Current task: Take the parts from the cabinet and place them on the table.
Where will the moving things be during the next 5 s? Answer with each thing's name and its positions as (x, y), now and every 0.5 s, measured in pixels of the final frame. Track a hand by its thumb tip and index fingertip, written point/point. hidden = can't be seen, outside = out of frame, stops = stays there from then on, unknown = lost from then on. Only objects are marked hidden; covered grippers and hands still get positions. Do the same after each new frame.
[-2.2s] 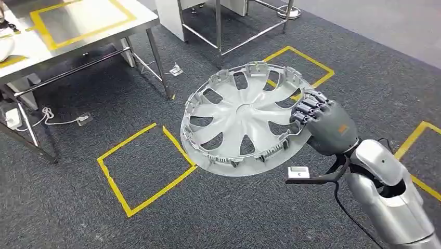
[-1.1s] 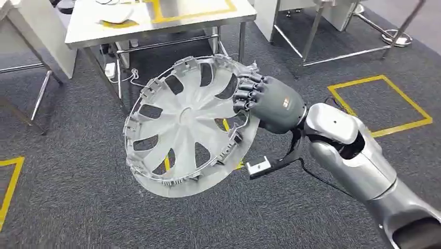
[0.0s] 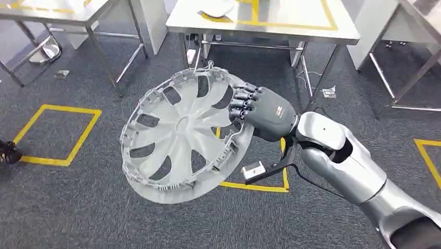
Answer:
silver wheel cover: (187, 134) (194, 130) (201, 126) (208, 122) (210, 120) (212, 119) (214, 117) (215, 115) (216, 113) stops
right robot hand: (230, 124)/(231, 118) (237, 123)/(237, 117) (243, 122)/(243, 116) (249, 120)/(249, 115) (252, 120)/(252, 114) (254, 119)/(255, 114) (255, 118)/(256, 113) (257, 117)/(257, 111) (258, 116)/(259, 110) (259, 116)/(260, 109) (260, 115)/(262, 108)
human hand on the left: outside outside outside outside outside outside outside outside outside (86, 5)/(84, 2) (58, 11)/(56, 6)

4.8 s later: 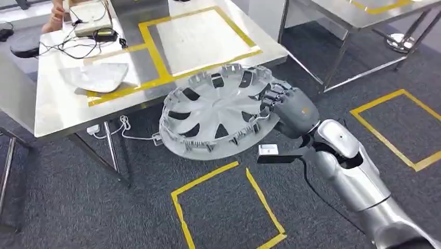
silver wheel cover: (219, 111) (219, 113) (222, 113) (227, 110) (229, 110) (228, 111) (232, 117) (234, 118) (238, 117) (234, 105) (229, 91)
right robot hand: (260, 113)/(262, 107) (260, 116)/(262, 110) (263, 117)/(264, 111) (268, 114)/(269, 109) (271, 114)/(272, 109) (270, 117)/(271, 111) (274, 123)/(275, 118) (276, 125)/(277, 120) (278, 125)/(280, 120) (274, 111)/(276, 106) (269, 94)/(270, 88)
human hand on the left: (65, 10)/(63, 5) (47, 13)/(46, 8) (39, 25)/(37, 23) outside outside outside outside outside outside outside (23, 44)/(22, 45)

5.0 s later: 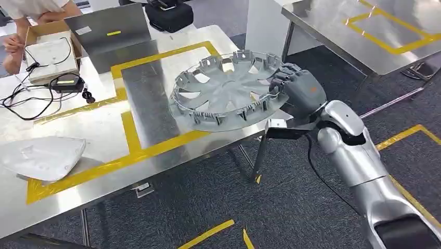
silver wheel cover: (229, 91) (204, 68) (197, 72) (206, 92) (210, 108) (211, 118) (211, 118) (213, 118) (212, 113) (212, 108) (211, 103)
right robot hand: (269, 94)/(270, 88) (242, 68)/(243, 61) (232, 66)/(232, 57) (233, 75)/(233, 56) (264, 99)/(266, 70) (305, 127)/(308, 94) (316, 136)/(320, 100) (310, 136)/(313, 100) (309, 134)/(313, 98) (310, 132)/(314, 96) (310, 130)/(315, 93)
human hand on the left: (23, 44)/(22, 45) (35, 39)/(34, 41) (39, 36)/(38, 39) (38, 37)/(36, 40) (40, 37)/(38, 40) (40, 38)/(38, 42) (39, 39)/(37, 45) (41, 37)/(38, 44) (47, 36)/(44, 42) (53, 34)/(50, 40) (59, 32)/(57, 38)

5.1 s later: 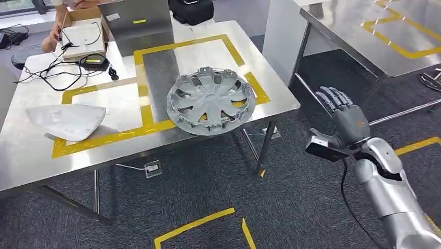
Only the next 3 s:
silver wheel cover: (211, 102) (212, 96) (216, 91) (212, 87) (212, 84) (215, 79) (220, 74)
right robot hand: (310, 129)/(316, 93) (322, 136)/(330, 99) (327, 139)/(334, 101) (328, 138)/(335, 99) stops
human hand on the left: (61, 32)/(58, 37) (64, 28)/(61, 34) (69, 23)/(66, 28) (68, 24)/(65, 29) (70, 23)/(67, 29) (75, 17)/(72, 21) (81, 9)/(78, 12)

